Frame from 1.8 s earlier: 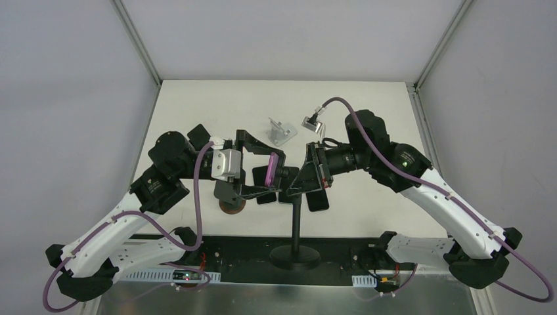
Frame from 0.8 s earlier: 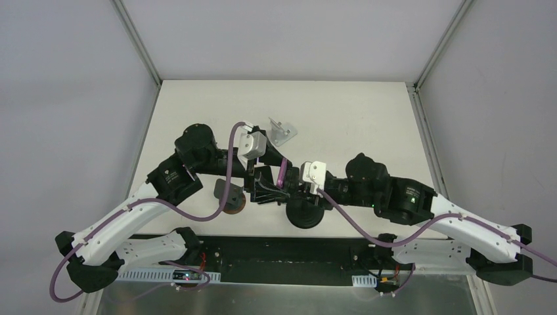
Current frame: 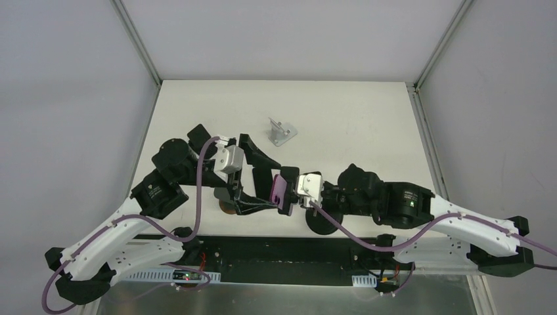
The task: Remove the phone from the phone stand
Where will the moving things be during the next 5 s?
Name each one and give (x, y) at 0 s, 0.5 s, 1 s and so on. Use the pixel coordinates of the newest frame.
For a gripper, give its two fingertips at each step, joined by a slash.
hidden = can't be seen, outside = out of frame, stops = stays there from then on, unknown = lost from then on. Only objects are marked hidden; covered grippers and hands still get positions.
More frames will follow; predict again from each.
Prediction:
purple phone: (278, 191) (276, 177) (273, 162) (274, 178) (275, 196) (272, 197) (268, 198) (267, 198) (269, 195) (271, 194) (278, 198)
black round-base clamp phone stand: (311, 204) (309, 196) (307, 189) (306, 202) (306, 217) (303, 218) (299, 218) (297, 218) (298, 217) (296, 218) (289, 223)
robot's left gripper: (281, 166)/(279, 203) (259, 162)/(264, 200) (239, 157)/(252, 192) (265, 164)/(268, 202) (274, 173)/(269, 213) (278, 173)/(271, 214) (279, 178)/(271, 218) (281, 180)/(272, 219) (284, 180)/(276, 217) (283, 184)/(277, 213) (286, 183)/(280, 211)
robot's right gripper: (301, 203)/(302, 199) (297, 196)/(299, 192) (294, 177)/(296, 173) (300, 196)/(302, 192) (296, 211)/(297, 207) (291, 214)/(292, 210) (289, 213)/(290, 209) (287, 214)/(288, 209) (290, 212)/(291, 208) (290, 211)/(290, 207) (286, 214)/(290, 197)

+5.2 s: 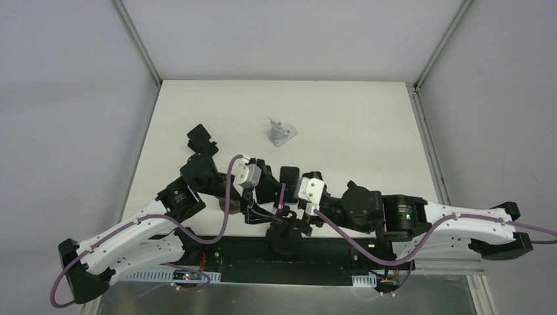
purple phone: (281, 199) (285, 197) (290, 187) (284, 187) stops
black round-base clamp phone stand: (285, 225) (286, 222) (292, 213) stops
robot's left gripper: (288, 192)/(283, 217) (287, 191)/(285, 214) (296, 174)/(295, 195) (287, 183)/(286, 205) stops
robot's right gripper: (282, 217)/(290, 189) (294, 218)/(304, 193) (301, 215)/(313, 193) (305, 217)/(317, 196) (305, 226)/(312, 203) (293, 216)/(297, 193) (284, 211)/(285, 193) (284, 206)/(285, 195) (284, 206)/(284, 195) (283, 201)/(284, 195) (283, 198)/(285, 192)

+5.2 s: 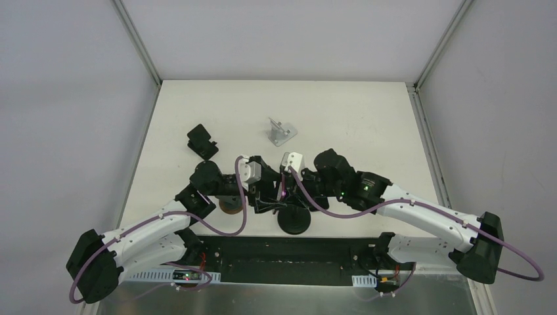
purple phone: (282, 186) (282, 186) (282, 185) (282, 184) (278, 181) (274, 178) (271, 176) (269, 176) (268, 176) (267, 178) (269, 184)
black round-base clamp phone stand: (292, 209) (292, 208) (292, 207) (291, 206) (290, 204) (288, 203) (288, 201) (287, 199) (286, 199) (285, 200) (284, 207)
robot's left gripper: (288, 183)/(288, 205) (288, 184)/(289, 207) (288, 184)/(291, 207) (285, 181)/(290, 203) (279, 178)/(287, 199) (276, 172)/(286, 192) (272, 171)/(283, 190) (271, 169)/(283, 187) (269, 167)/(282, 185) (267, 167)/(279, 185) (275, 175)/(280, 197)
robot's right gripper: (284, 197)/(286, 191) (285, 198)/(287, 192) (285, 197)/(287, 191) (283, 195)/(286, 189) (281, 192)/(284, 186) (281, 186)/(284, 181) (282, 183)/(285, 178) (283, 181)/(286, 176) (281, 181)/(284, 177) (285, 183)/(285, 183) (290, 197)/(291, 193)

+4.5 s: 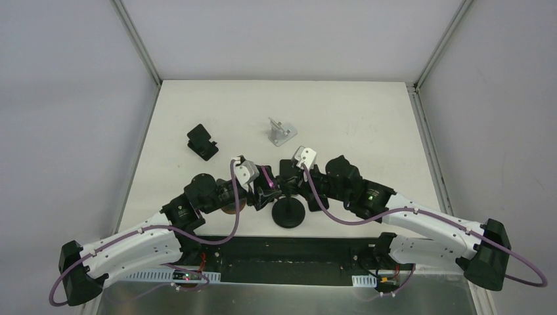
purple phone: (267, 178) (269, 184) (271, 190) (271, 191) (271, 191) (272, 193) (273, 195) stops
black round-base clamp phone stand: (285, 200) (284, 206) (282, 213) (282, 214) (283, 215) (283, 218) stops
robot's left gripper: (267, 167)/(279, 185) (274, 174)/(280, 196) (278, 182)/(280, 205) (279, 183)/(280, 206) (279, 185)/(279, 208) (281, 186)/(280, 209) stops
robot's right gripper: (286, 183)/(286, 183) (289, 194)/(290, 193) (294, 216)/(298, 194) (280, 209)/(286, 191) (280, 208)/(284, 198) (287, 208)/(287, 202) (286, 216)/(288, 197) (281, 219)/(284, 200) (278, 217)/(281, 204) (277, 212)/(278, 205) (276, 212)/(278, 205)

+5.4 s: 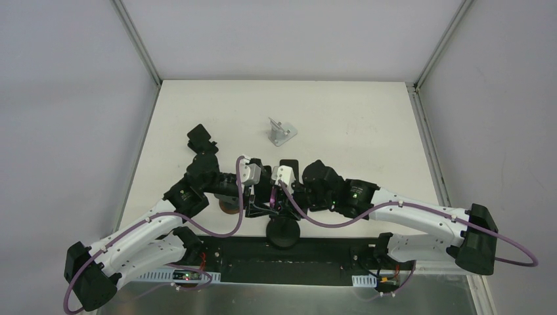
purple phone: (273, 198) (273, 197) (274, 196) (275, 194) (278, 196) (280, 197) (283, 198) (280, 198) (268, 198) (263, 198) (261, 200)
black round-base clamp phone stand: (282, 221) (279, 220) (279, 220) (279, 217) (280, 215) (285, 216) (289, 216) (294, 208) (306, 184) (306, 178) (302, 182)
black phone: (316, 191) (316, 191) (316, 191) (316, 191) (316, 191) (316, 191) (316, 191) (318, 190) (326, 186) stops
robot's left gripper: (282, 189)/(279, 212) (285, 187)/(280, 214) (286, 189)/(281, 212) (286, 187)/(282, 210) (288, 186)/(284, 209) (291, 192)/(287, 216) (294, 195)/(291, 219) (293, 195)/(292, 219) (288, 233)/(288, 233) (289, 211)/(289, 211) (246, 168)/(263, 180)
robot's right gripper: (276, 213)/(278, 206) (274, 212)/(276, 205) (275, 213)/(277, 206) (275, 209)/(277, 202) (278, 204)/(280, 196) (284, 208)/(285, 201) (287, 210)/(288, 203) (292, 206)/(294, 199) (299, 169)/(299, 169) (297, 170)/(297, 170) (291, 204)/(295, 188)

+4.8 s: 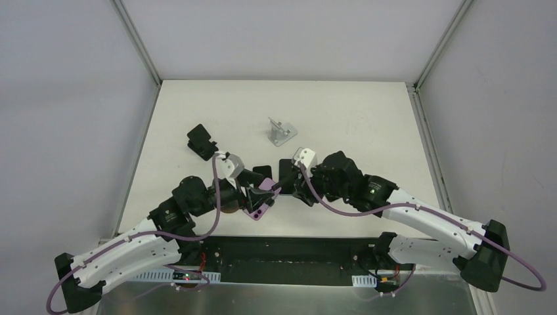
purple phone: (262, 199) (259, 202) (258, 201) (256, 198) (254, 177) (265, 138) (267, 131) (265, 131) (266, 135) (267, 144) (267, 147)
black round-base clamp phone stand: (302, 182) (301, 182) (294, 180) (291, 179) (288, 178) (287, 171) (285, 171) (284, 172) (287, 173) (292, 180) (292, 183)
grey stand with round wooden base: (229, 197) (229, 197) (228, 196) (226, 195) (218, 191) stops
robot's left gripper: (264, 176)/(274, 190) (211, 168)/(236, 171) (189, 179)/(214, 177) (186, 181)/(211, 179) (179, 178)/(204, 176) (213, 159)/(238, 158) (259, 148)/(271, 143) (274, 144)/(283, 140) (279, 145)/(284, 143) (278, 150)/(288, 148) (285, 154)/(285, 154)
robot's right gripper: (293, 194)/(299, 183) (283, 206)/(281, 188) (279, 198)/(275, 182) (281, 190)/(278, 181) (279, 176)/(279, 172) (282, 149)/(286, 147) (278, 158)/(283, 156) (275, 157)/(279, 155) (277, 160)/(281, 157) (279, 169)/(283, 166) (278, 171)/(282, 168)

